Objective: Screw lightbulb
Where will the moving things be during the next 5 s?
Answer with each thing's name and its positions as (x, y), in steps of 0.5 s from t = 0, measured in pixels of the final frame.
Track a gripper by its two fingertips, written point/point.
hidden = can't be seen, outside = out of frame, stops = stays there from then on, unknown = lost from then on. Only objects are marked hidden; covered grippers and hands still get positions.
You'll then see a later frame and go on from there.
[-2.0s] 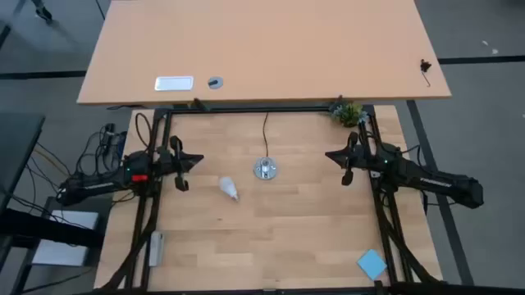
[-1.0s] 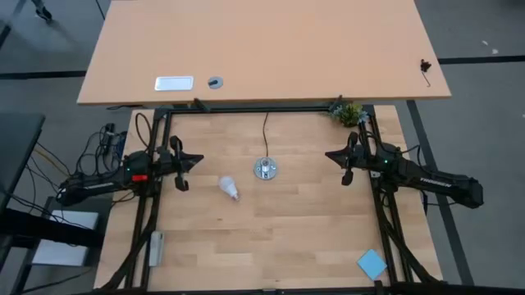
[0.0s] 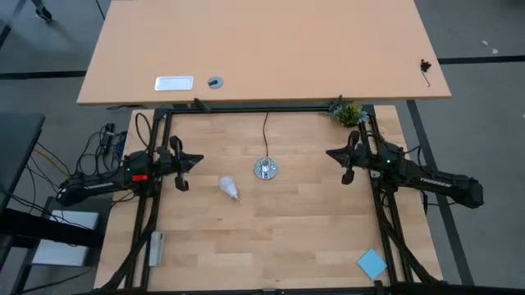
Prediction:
robot's right gripper: (326, 151)/(326, 150) (338, 141)/(338, 140) (338, 147)/(338, 147) (336, 145)/(335, 143) (320, 151)/(319, 146) (297, 158)/(297, 154) (278, 164)/(280, 160) (254, 183)/(257, 178) (236, 196)/(243, 186) (232, 201)/(238, 190) (229, 200)/(236, 189)

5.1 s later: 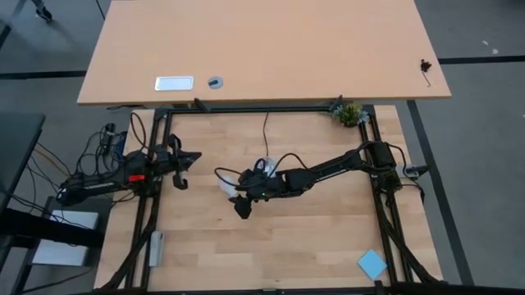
white lightbulb: (228, 187) (228, 187) (228, 187) (228, 187) (228, 187) (228, 187) (227, 187) (223, 190) (219, 196) (218, 197) (221, 194)
robot's left gripper: (201, 154)/(201, 155) (201, 155)/(201, 155) (202, 156)/(202, 156) (206, 157)/(206, 157) (210, 159)/(210, 159) (212, 160)/(213, 164) (215, 161)/(216, 166) (216, 160)/(217, 165) (216, 169)/(217, 174) (212, 176)/(212, 177) (204, 176)/(204, 176)

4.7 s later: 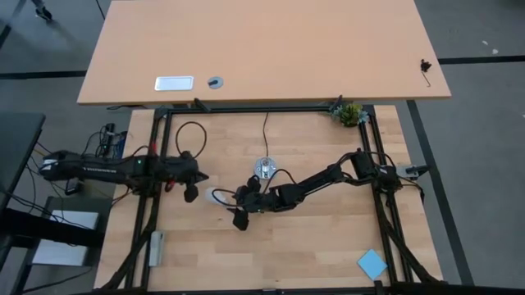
white lightbulb: (218, 197) (223, 192) (229, 188) (233, 185) (231, 184) (231, 184) (232, 175) (249, 163) (258, 157) (261, 155) (264, 152)
robot's left gripper: (207, 177)/(207, 177) (209, 178)/(209, 178) (217, 186)/(217, 186) (223, 190)/(223, 190) (227, 190)/(227, 190) (230, 187)/(230, 187) (224, 179)/(224, 180) (221, 178)/(221, 178) (220, 176)/(220, 176) stops
robot's right gripper: (227, 209)/(232, 197) (228, 204)/(234, 192) (227, 199)/(235, 188) (230, 195)/(239, 184) (233, 195)/(239, 184) (232, 194)/(237, 186) (228, 184)/(233, 175) (255, 160)/(260, 152) (261, 161)/(266, 154) (260, 159)/(264, 152) (260, 156)/(264, 150)

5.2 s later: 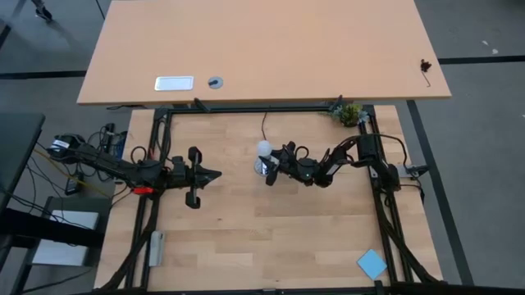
robot's right gripper: (260, 155)/(265, 149) (259, 157)/(265, 149) (258, 159)/(266, 149) (259, 160)/(267, 149) (259, 161)/(267, 150) (260, 160)/(269, 150) (260, 165)/(269, 154) (265, 169)/(273, 159) (262, 159)/(270, 147) (252, 148)/(258, 135) (255, 154)/(260, 141)

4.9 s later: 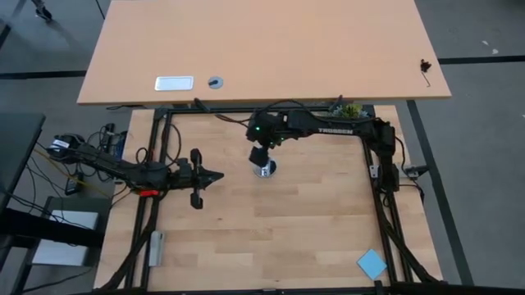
robot's right gripper: (252, 153)/(258, 140) (263, 158)/(268, 145) (263, 166)/(266, 152) (266, 168)/(269, 155) (262, 168)/(267, 154) (261, 167)/(264, 150) (263, 164)/(262, 148) (260, 163)/(267, 151) (260, 167)/(265, 151) (263, 164)/(259, 146) (266, 166)/(261, 149)

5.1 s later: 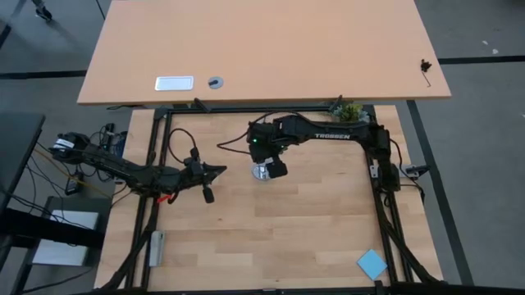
robot's left gripper: (226, 167)/(226, 167) (226, 167)/(226, 167) (226, 167)/(226, 167) (226, 168)/(226, 168) (226, 168)/(226, 168) (226, 169)/(226, 169) (233, 168)/(233, 168) (241, 167)/(241, 167) (252, 166)/(252, 166) (255, 167)/(255, 167) (257, 167)/(257, 167)

